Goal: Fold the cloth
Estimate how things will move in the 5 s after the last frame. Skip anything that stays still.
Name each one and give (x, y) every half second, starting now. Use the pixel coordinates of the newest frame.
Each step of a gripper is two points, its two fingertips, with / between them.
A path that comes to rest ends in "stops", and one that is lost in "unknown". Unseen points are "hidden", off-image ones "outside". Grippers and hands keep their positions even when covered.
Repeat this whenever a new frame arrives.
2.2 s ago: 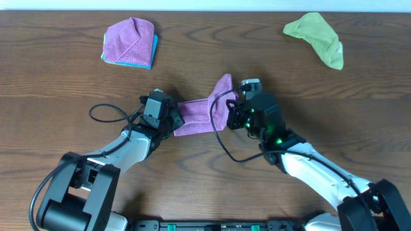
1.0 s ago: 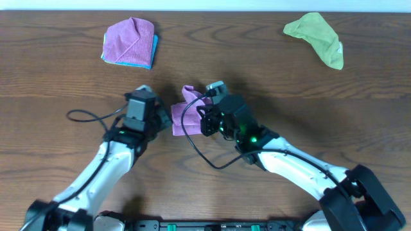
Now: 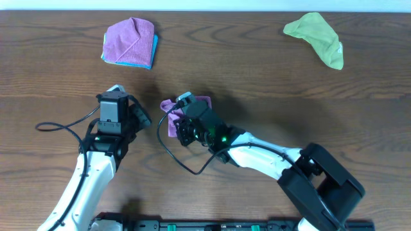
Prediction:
robot's left gripper: (141, 111)/(141, 111) (136, 111)/(137, 111) (132, 112)/(133, 111) (140, 113)/(144, 111) (146, 114)/(150, 111) (147, 114)/(150, 111) (147, 114)/(150, 111) (146, 114)/(149, 111) (146, 114)/(149, 111) (145, 113)/(149, 110) (143, 124)/(151, 117)
robot's right gripper: (173, 123)/(176, 122) (160, 132)/(170, 125) (172, 110)/(186, 103) (189, 109)/(204, 104) (192, 114)/(194, 114) (188, 112)/(188, 112) (184, 105)/(184, 105) (172, 97)/(172, 97) (172, 103)/(172, 103) (174, 107)/(176, 107) (188, 108)/(200, 105)

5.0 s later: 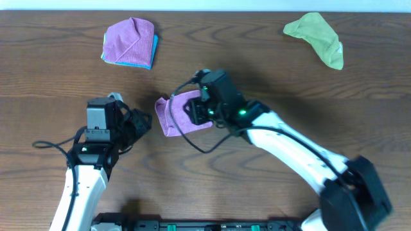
purple cloth: (184, 114) (184, 114) (184, 114) (184, 114) (184, 114) (185, 112) (187, 110) (186, 89) (184, 40) (161, 20) (154, 17)
robot's left gripper: (143, 124)/(151, 117) (149, 139)/(155, 129) (156, 148)/(163, 132) (161, 152)/(171, 132) (166, 142)/(175, 123) (171, 133)/(179, 115) (178, 127)/(180, 123) (185, 105)/(186, 105) (179, 39)/(180, 38) (157, 16)/(158, 16) (146, 11)/(146, 10)
robot's right gripper: (188, 108)/(200, 105) (232, 120)/(253, 113) (251, 160)/(280, 148) (253, 164)/(282, 153) stops

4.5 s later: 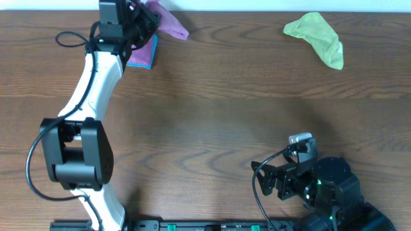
purple cloth: (161, 20) (154, 17) (148, 14) (145, 22) (141, 27) (136, 28) (132, 30) stops
robot's left gripper: (157, 16)/(158, 16) (146, 11)/(146, 10) (144, 10)/(145, 9) (141, 21)/(142, 20) (131, 33)/(132, 33) (124, 36)/(124, 35) (122, 41)/(122, 40) (111, 46)/(119, 42) (100, 44)/(116, 35) (94, 48)/(114, 37) (80, 44)/(110, 26)

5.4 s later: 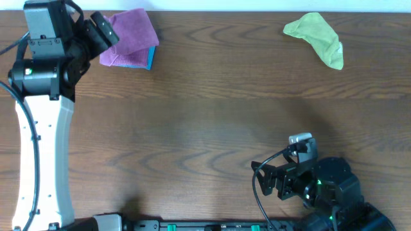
robot's left gripper: (81, 47)/(111, 28) (85, 66)/(120, 50) (83, 106)/(119, 94) (90, 146)/(125, 139) (94, 155)/(128, 149) (95, 158)/(129, 154) (98, 163)/(131, 160) stops
robot's right gripper: (253, 164)/(282, 154) (253, 163)/(282, 154) (253, 163)/(282, 154) (253, 164)/(282, 154) (253, 164)/(282, 154) (253, 164)/(282, 154) (253, 164)/(282, 154) (253, 164)/(282, 154) (253, 164)/(282, 154) (272, 154)/(307, 147) (288, 157)/(323, 154)

